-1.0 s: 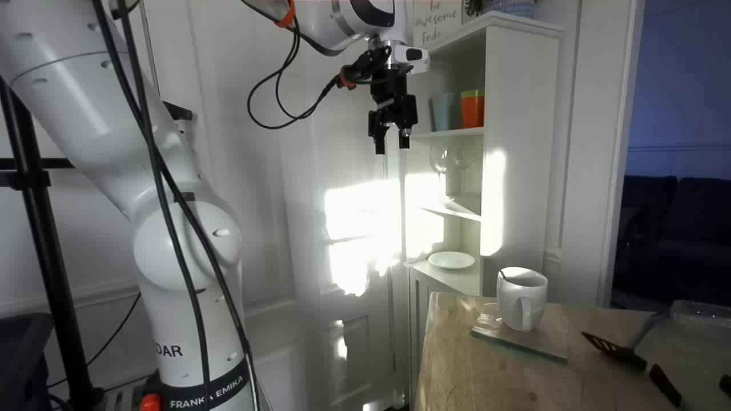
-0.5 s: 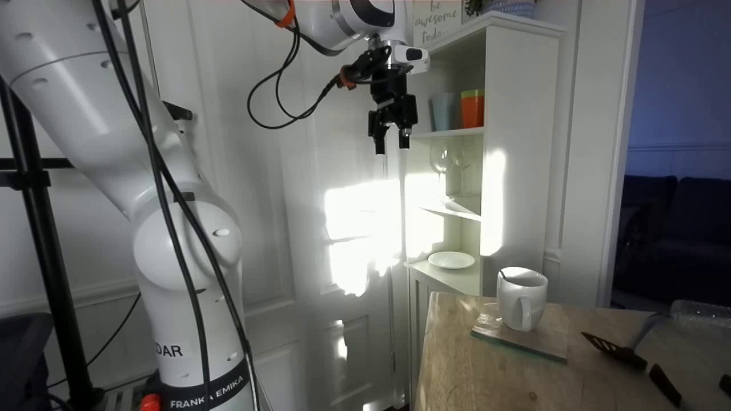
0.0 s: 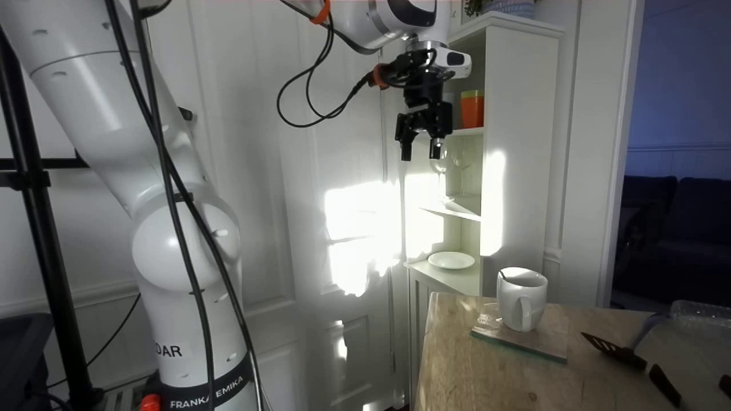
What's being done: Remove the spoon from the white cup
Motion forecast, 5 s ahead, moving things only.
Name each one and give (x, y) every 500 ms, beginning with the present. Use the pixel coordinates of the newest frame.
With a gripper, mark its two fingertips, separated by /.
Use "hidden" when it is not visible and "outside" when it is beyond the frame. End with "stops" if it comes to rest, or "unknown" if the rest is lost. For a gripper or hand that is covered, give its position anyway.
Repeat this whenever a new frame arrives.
metal spoon: (515, 296) (515, 296) (515, 296) (515, 296) (515, 296) (515, 296) (515, 296) (516, 295) (513, 282) (506, 257) (516, 242)
gripper: (435, 158)/(409, 160) (488, 196)/(450, 191) (508, 229)/(468, 220) (514, 233)/(475, 224) (528, 254)/(493, 244) (521, 277)/(499, 268) (511, 283)/(494, 276) (507, 281)/(503, 279) (499, 264)/(496, 262) (494, 235)/(491, 234) (496, 225)/(493, 224)

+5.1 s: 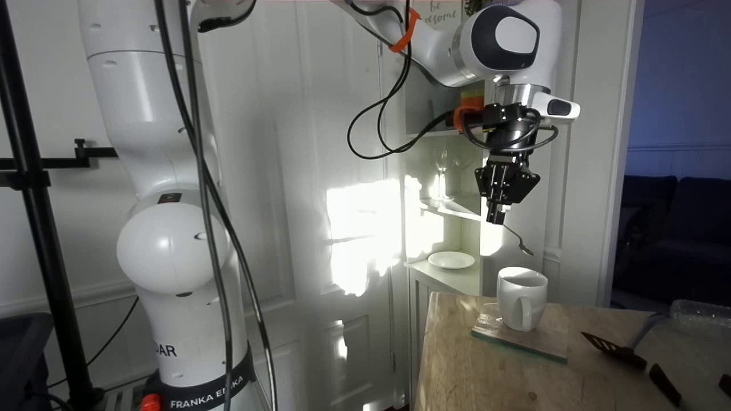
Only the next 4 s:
metal spoon: (517, 240) (545, 256) (574, 305) (603, 357) (614, 386) (610, 395) (605, 404) stops
gripper: (498, 225)/(495, 223) (511, 241)/(509, 240) (547, 284)/(546, 282) (564, 342)/(564, 341) (585, 369)/(586, 367) (597, 387)/(598, 384) (596, 380)/(600, 367) (565, 295)/(552, 283) (538, 241)/(508, 236)

